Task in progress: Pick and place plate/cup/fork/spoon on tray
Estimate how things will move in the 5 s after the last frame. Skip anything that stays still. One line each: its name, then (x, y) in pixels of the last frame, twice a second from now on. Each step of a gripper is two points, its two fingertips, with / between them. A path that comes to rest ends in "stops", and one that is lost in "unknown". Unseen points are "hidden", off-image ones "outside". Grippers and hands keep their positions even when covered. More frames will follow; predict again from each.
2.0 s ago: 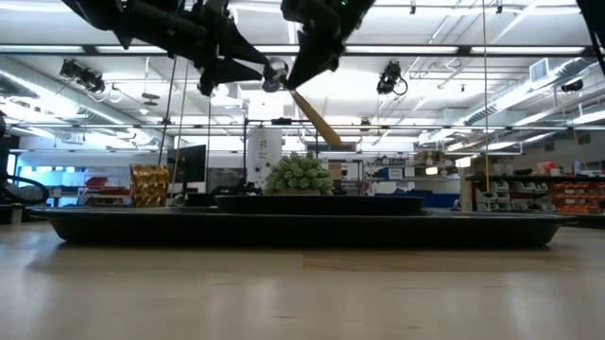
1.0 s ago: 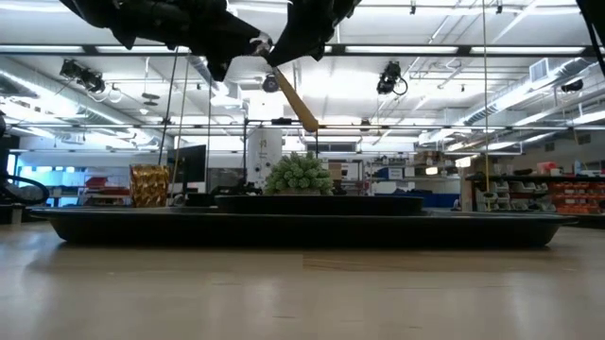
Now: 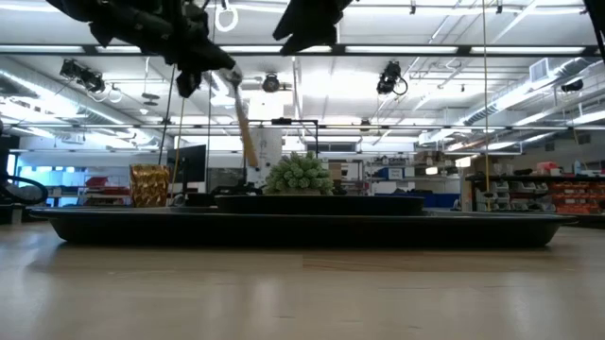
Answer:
spoon with wooden handle: (241, 115) (192, 125) (179, 132) (189, 137) (195, 147) (179, 173) (164, 199) (159, 210) stops
robot's left gripper: (233, 65)/(233, 65) (194, 76)/(194, 76) (203, 81)/(204, 81) (211, 100)/(212, 100) (208, 104)/(208, 104) (181, 157)/(182, 157) (187, 197)/(189, 198) (178, 205)/(193, 207) (207, 170)/(234, 168) (162, 83)/(189, 75) outside
robot's right gripper: (277, 39)/(284, 54) (289, 61)/(299, 72) (327, 87)/(326, 90) (362, 37)/(358, 43) (400, 18)/(393, 23) (400, 31)/(391, 37) (393, 35)/(381, 42) (394, 33)/(381, 40) (396, 49)/(384, 53) (404, 44)/(392, 52) (402, 50)/(393, 61)

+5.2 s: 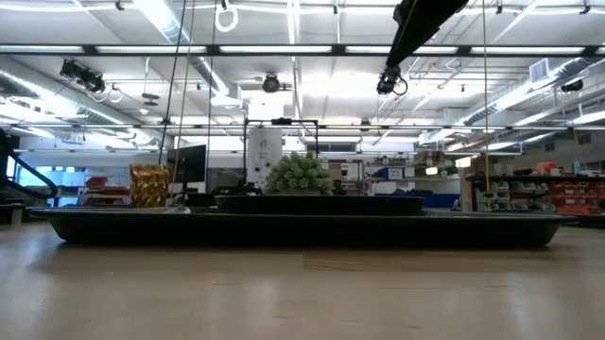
fork with brown handle: hidden hidden hidden hidden hidden hidden (174, 161) (187, 180) (199, 199) (206, 211) (206, 211)
robot's left gripper: outside outside outside outside outside (16, 164)/(16, 164) (202, 161)/(202, 161) (209, 200)/(209, 200) (209, 189)/(218, 187) (202, 195)/(227, 192) (209, 215)/(224, 215)
robot's right gripper: (400, 55)/(390, 67) (397, 49)/(386, 64) (405, 44)/(393, 62) (412, 41)/(398, 63) (416, 43)/(402, 65) (391, 41)/(385, 56) (421, 5)/(405, 22) outside/(442, 11) outside/(427, 18) outside/(426, 21) (435, 1)/(422, 23)

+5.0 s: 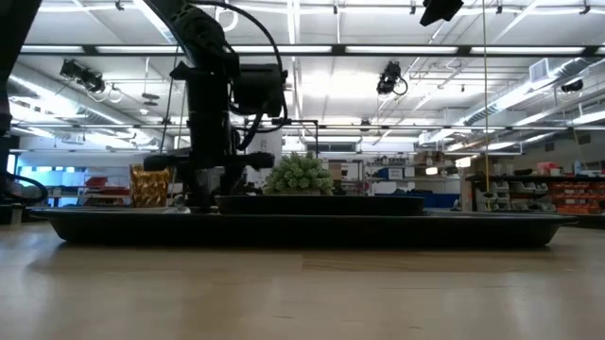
spoon with wooden handle: (159, 210) (173, 210) (159, 210) stops
fork with brown handle: (206, 211) hidden (191, 181) (192, 197) (196, 208) (200, 211) stops
black rectangular tray: (302, 228) (320, 228) (298, 228) stops
black round plate: (320, 206) (333, 206) (316, 206) stops
robot's left gripper: (209, 215)/(224, 215) (237, 223)/(239, 223) (213, 173)/(214, 173) (202, 207)/(203, 208) (200, 218)/(206, 220) (197, 209)/(213, 213) (207, 163)/(225, 164) (192, 119)/(216, 116) (172, 109)/(191, 107) (159, 112)/(176, 108) (159, 112)/(178, 108)
robot's right gripper: (435, 1)/(422, 23) (434, 2)/(421, 24) (434, 4)/(420, 24) (433, 8)/(420, 28) (433, 8)/(420, 28) (434, 9)/(420, 28) (444, 13)/(427, 31) (415, 21)/(407, 40) (338, 37)/(342, 52) (301, 32)/(311, 48) (315, 13)/(322, 36)

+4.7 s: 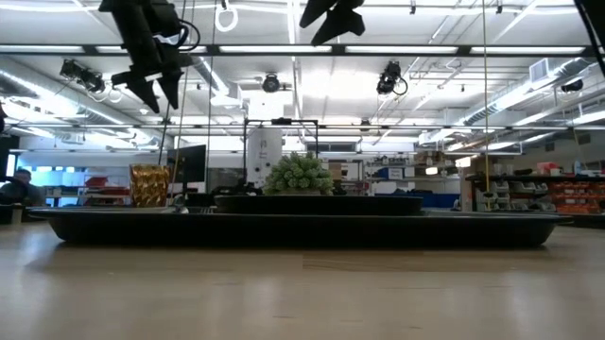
amber textured cup: (149, 188) (149, 188) (149, 188) (147, 188) (151, 183) (173, 173) (195, 163) (208, 161) (206, 172) (205, 182) (206, 184)
robot's left gripper: (159, 112)/(176, 108) (164, 119)/(184, 117) (161, 155)/(182, 158) (149, 183)/(170, 188) (158, 183)/(159, 183) (219, 149)/(220, 149) (234, 145)/(235, 145) (229, 174)/(230, 174) (224, 178)/(225, 178) (225, 184)/(226, 184) (221, 186)/(227, 186)
robot's right gripper: (302, 28)/(313, 45) outside/(352, 20) outside outside outside outside outside outside stops

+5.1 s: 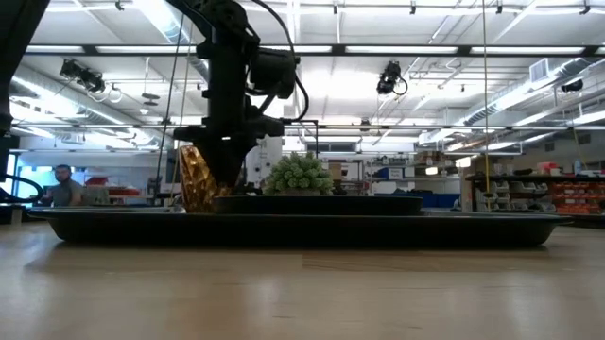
robot's left gripper: (220, 185)/(230, 185) (223, 141)/(243, 139) (206, 89)/(220, 85) (188, 69)/(199, 66) (189, 69)/(198, 66) (191, 67)/(202, 64) (204, 56)/(215, 52) (215, 48)/(225, 41) (223, 39)/(233, 31) (194, 68)/(201, 59) (182, 73)/(188, 64)
robot's right gripper: outside outside (355, 8)/(350, 22) (294, 86)/(304, 94) (293, 148)/(306, 149) (290, 165)/(303, 166) (297, 169)/(308, 170) (301, 170)/(313, 172) (294, 167)/(306, 170) stops

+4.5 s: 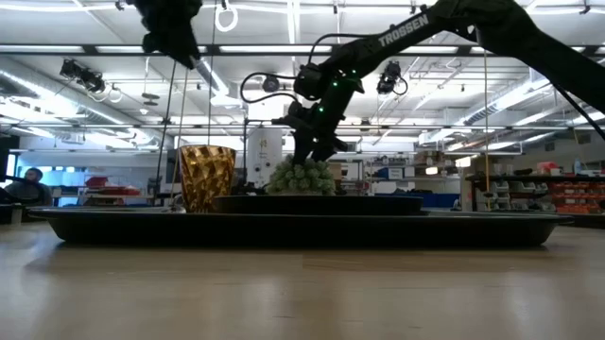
green succulent in white pot: (300, 184) (300, 184) (300, 184) (300, 184) (300, 184) (300, 184) (299, 182) (299, 180) (299, 180) (320, 176) (356, 170)
robot's left gripper: (194, 68)/(201, 59) (182, 73)/(188, 64) (167, 77)/(172, 68) (173, 75)/(178, 66) (178, 71)/(183, 60) (178, 70)/(184, 59) (182, 68)/(187, 56) (190, 55)/(193, 42) stops
robot's right gripper: (295, 167)/(307, 171) (296, 167)/(308, 171) (293, 166)/(305, 170) (295, 167)/(302, 169) (296, 167)/(301, 169) (297, 168)/(300, 169) (296, 167)/(299, 168) (294, 161)/(294, 161) (294, 160)/(294, 161) (299, 155)/(299, 155) (344, 107)/(344, 107)

